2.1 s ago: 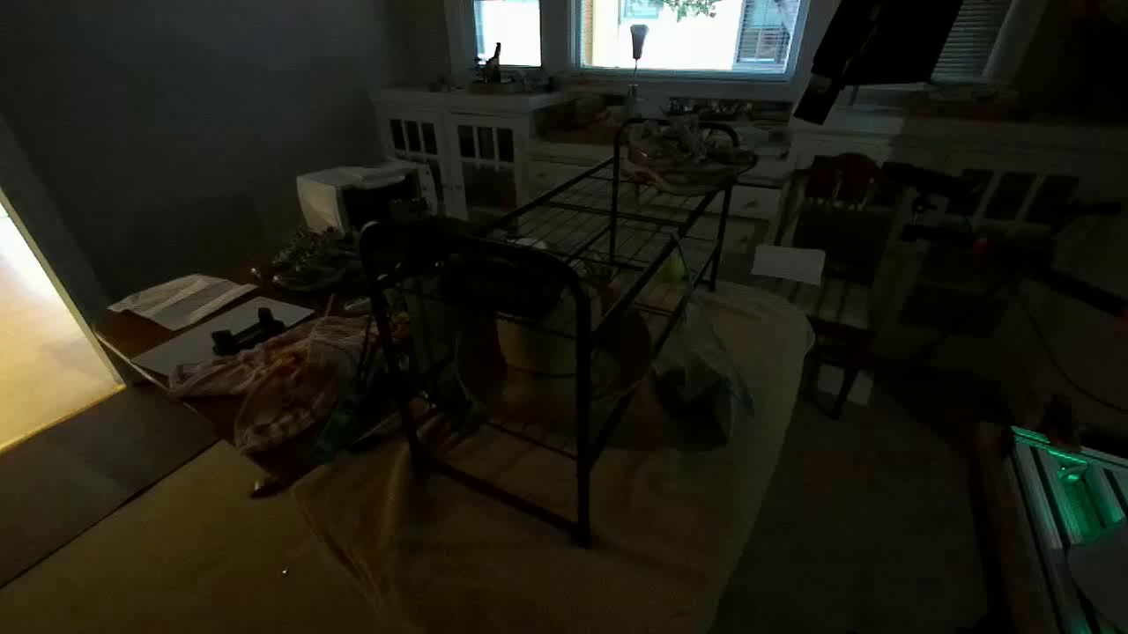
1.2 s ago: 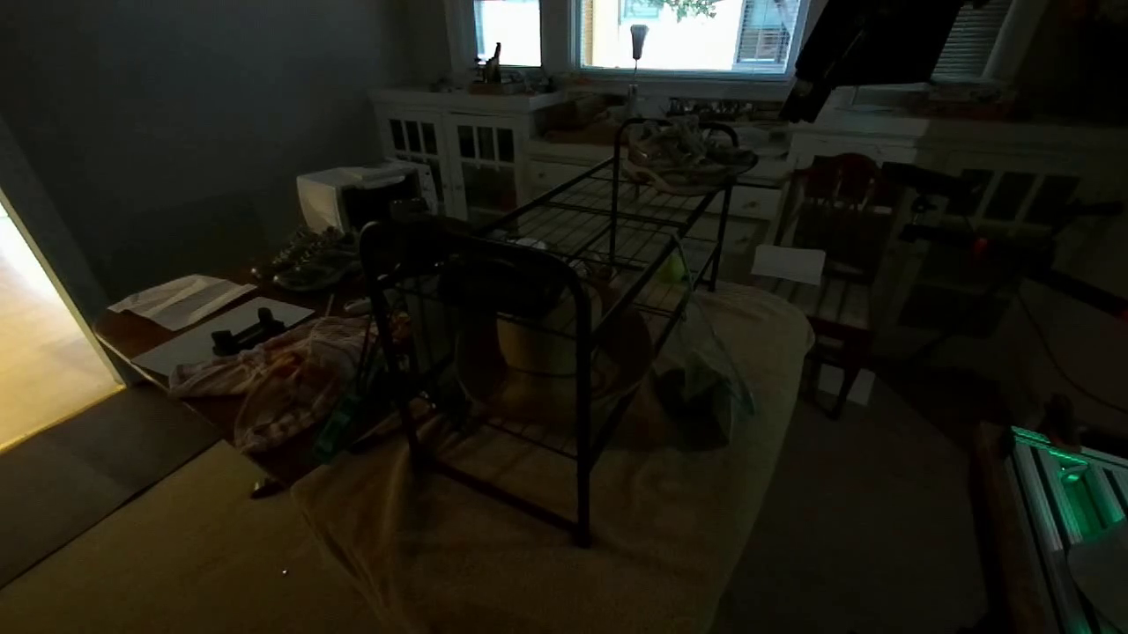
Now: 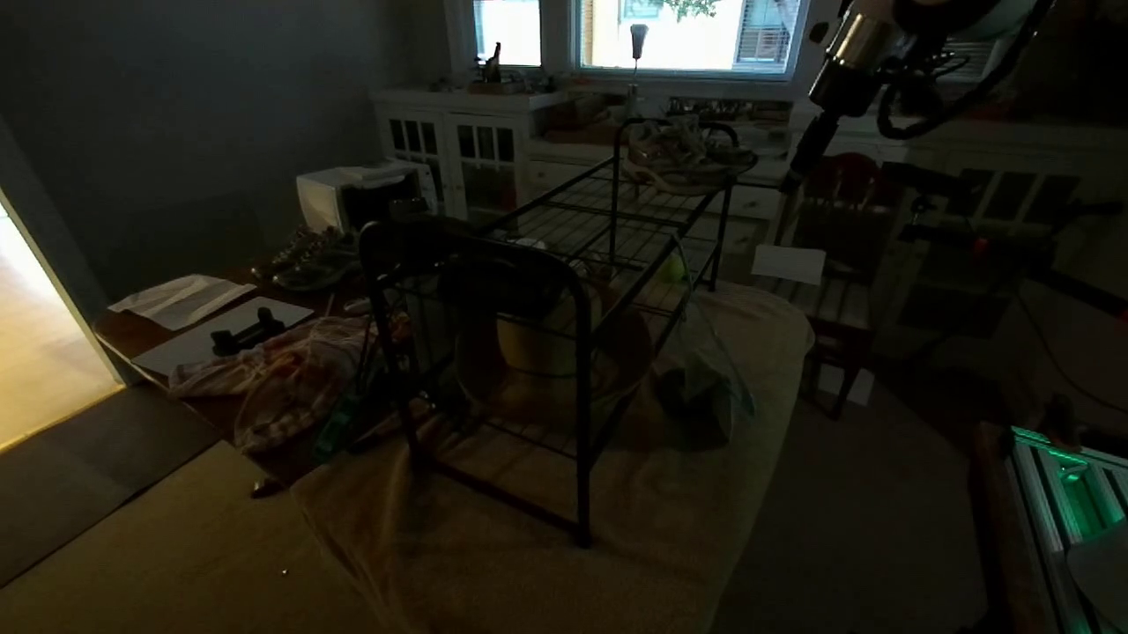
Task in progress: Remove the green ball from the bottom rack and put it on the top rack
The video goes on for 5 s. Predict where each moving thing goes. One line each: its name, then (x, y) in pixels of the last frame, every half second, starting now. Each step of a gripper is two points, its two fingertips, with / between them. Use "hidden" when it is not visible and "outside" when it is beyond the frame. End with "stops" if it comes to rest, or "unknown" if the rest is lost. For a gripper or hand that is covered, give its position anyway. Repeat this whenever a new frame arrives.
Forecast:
gripper: (795, 176)/(787, 194) (779, 192)/(767, 212) (779, 190)/(767, 210) (767, 209)/(757, 232) (759, 235)/(752, 256) (748, 239)/(740, 258) (744, 240)/(735, 260) (725, 252)/(714, 270) (713, 255)/(702, 274) (703, 260)/(693, 281) (696, 263)/(687, 285)

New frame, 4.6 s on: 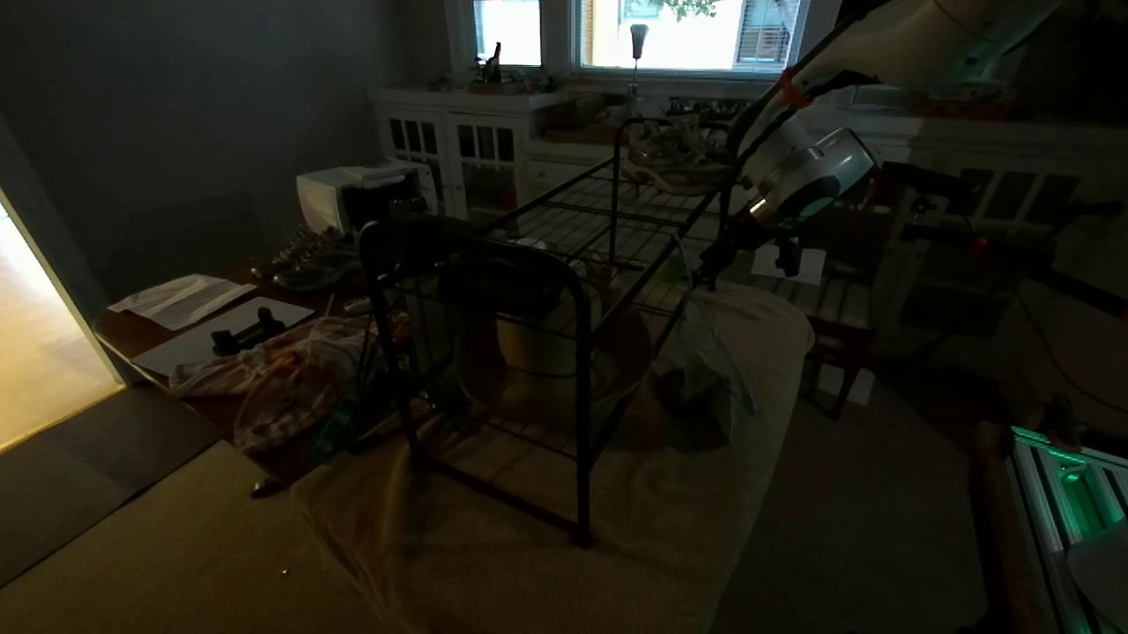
gripper: (702, 261)/(692, 282) (694, 262)/(686, 285) (685, 264)/(679, 279) (683, 269)/(680, 275) (678, 272)/(678, 273) (679, 266)/(675, 276) (693, 252)/(683, 273) (694, 246)/(683, 267) (686, 241)/(675, 261) (676, 244)/(665, 264) (671, 245)/(660, 266)

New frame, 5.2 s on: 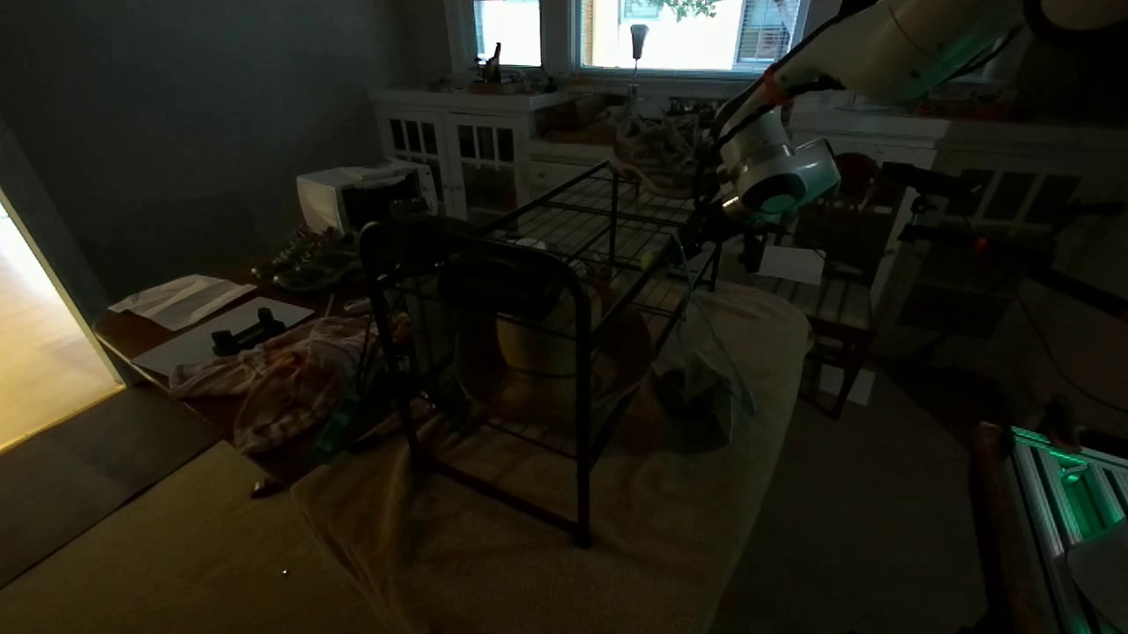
green tennis ball: (671, 264) (671, 264) (674, 262) (681, 262) (705, 262) (735, 270) (760, 293) (782, 287) (784, 225) (740, 165) (689, 155)
gripper: (670, 245)/(659, 266) (662, 251)/(655, 265) (662, 251)/(655, 264) (673, 255)/(666, 268) (703, 247)/(695, 260) (743, 261)/(735, 274) (766, 291)/(759, 304) (784, 279)/(778, 290) (794, 210)/(790, 217) (747, 153)/(740, 157) (695, 145)/(687, 150)

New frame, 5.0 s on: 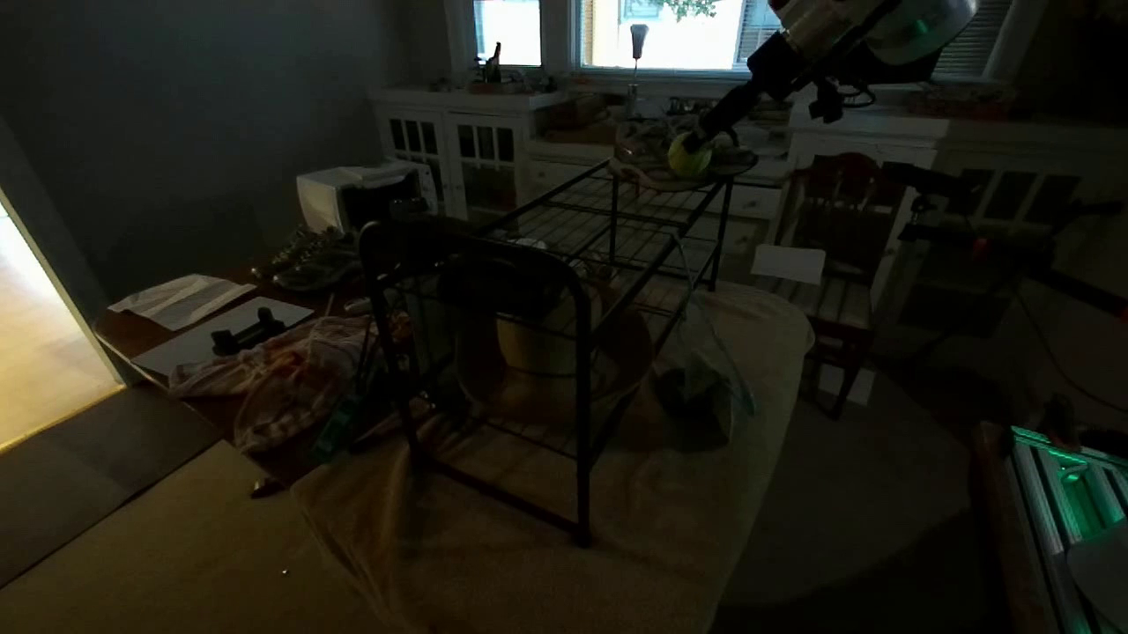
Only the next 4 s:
green tennis ball: (689, 155) (658, 171) (645, 195) stops
gripper: (695, 145)/(687, 150) (665, 161)/(657, 167) (654, 187)/(646, 194) (650, 189)/(644, 197) (648, 189)/(643, 198) (650, 189)/(644, 203) (657, 168)/(648, 183) (694, 175)/(680, 191) (751, 178)/(739, 193)

